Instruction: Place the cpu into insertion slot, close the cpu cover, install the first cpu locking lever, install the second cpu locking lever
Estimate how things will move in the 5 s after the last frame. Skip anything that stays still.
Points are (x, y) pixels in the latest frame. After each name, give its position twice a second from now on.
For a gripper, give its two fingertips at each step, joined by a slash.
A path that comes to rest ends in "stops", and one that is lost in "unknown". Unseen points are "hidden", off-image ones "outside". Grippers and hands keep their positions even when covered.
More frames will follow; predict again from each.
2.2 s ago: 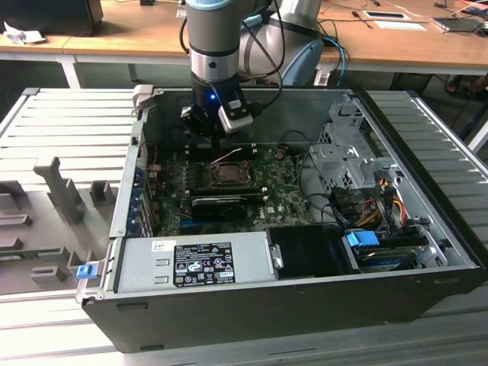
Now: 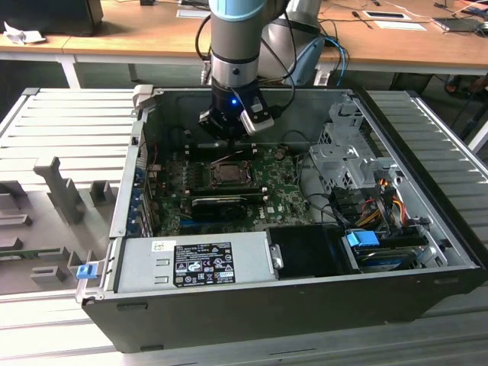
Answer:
gripper: (231, 152)/(231, 152) (233, 153)/(232, 153) (234, 154)/(234, 154) (236, 155)/(236, 155) (236, 155)/(236, 155) (237, 157)/(237, 157) (237, 158)/(237, 158) (237, 159)/(237, 159) (237, 160)/(237, 160) (237, 160)/(237, 160) (238, 156)/(237, 156)

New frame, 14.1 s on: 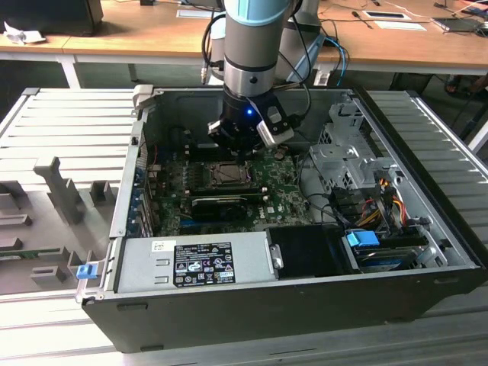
gripper: (241, 163)/(241, 163) (241, 163)/(241, 163) (241, 165)/(241, 165) (242, 170)/(242, 170) (243, 174)/(243, 174) (242, 177)/(242, 177) (235, 178)/(235, 178) (223, 180)/(222, 180) (221, 183)/(221, 183) (216, 183)/(216, 183) (216, 185)/(215, 185)

